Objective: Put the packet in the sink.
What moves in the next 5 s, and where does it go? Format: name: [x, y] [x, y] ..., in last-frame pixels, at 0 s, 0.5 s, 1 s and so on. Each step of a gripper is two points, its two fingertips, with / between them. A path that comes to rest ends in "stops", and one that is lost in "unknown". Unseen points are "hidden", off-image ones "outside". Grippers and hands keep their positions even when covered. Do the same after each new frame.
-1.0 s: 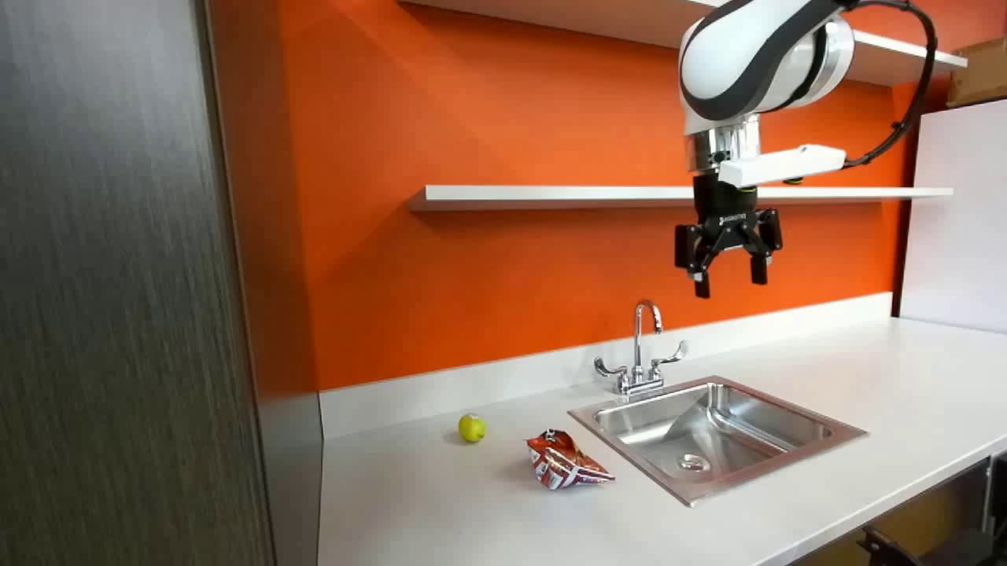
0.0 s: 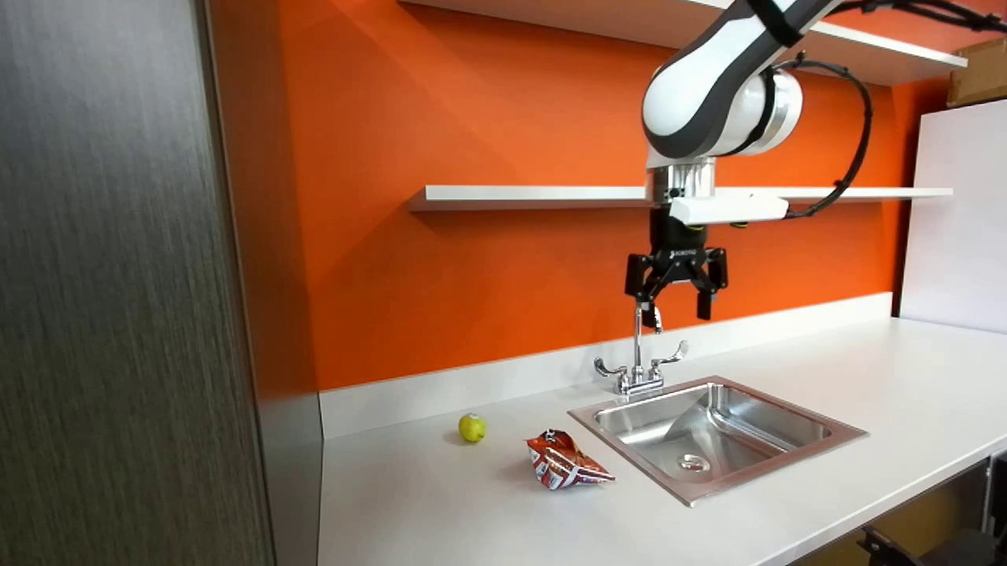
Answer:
red snack packet: [565, 461] [565, 461] [565, 461] [565, 461] [565, 461] [565, 461] [566, 461] [570, 463] [576, 465] [576, 439] [573, 404]
gripper: [702, 317]/[653, 325] [647, 364]/[600, 372] [615, 384]/[570, 393] [610, 404]/[565, 413] [605, 428]/[560, 438] [604, 435]/[559, 446] [606, 437]/[561, 448] [596, 449]/[573, 454] [585, 459]/[584, 459] [577, 438]/[577, 438] [576, 395]/[576, 395]

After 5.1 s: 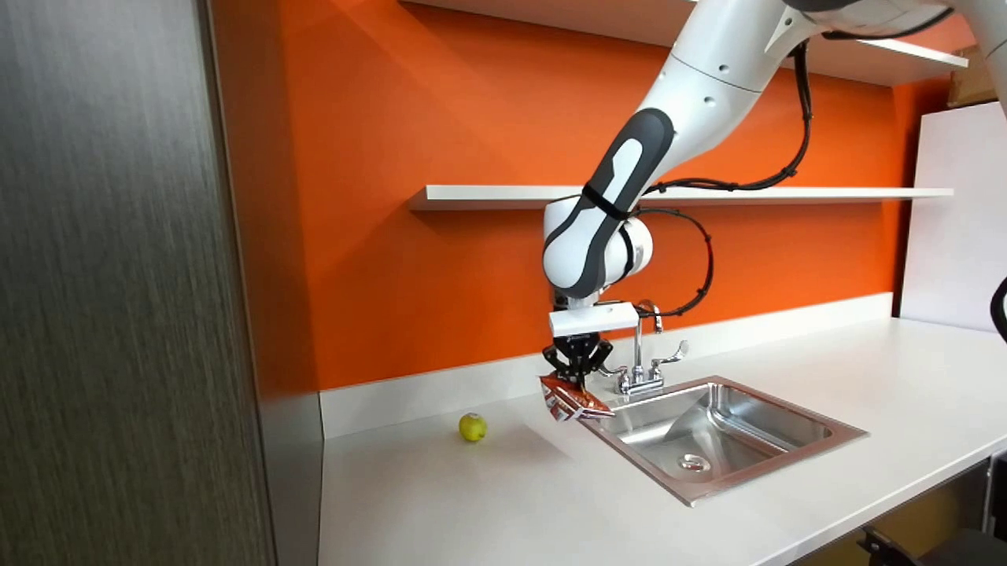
red snack packet: [573, 399] [631, 381] [672, 380] [689, 406] [706, 432] [704, 453] [701, 463] [697, 465] stops
gripper: [580, 392]/[580, 392] [636, 372]/[636, 372] [694, 366]/[693, 366] [715, 397]/[714, 397] [715, 426]/[714, 426] [713, 448]/[713, 448] [712, 462]/[712, 462] [721, 466]/[705, 469] [722, 447]/[680, 453] [705, 421]/[660, 428] [702, 415]/[656, 423]

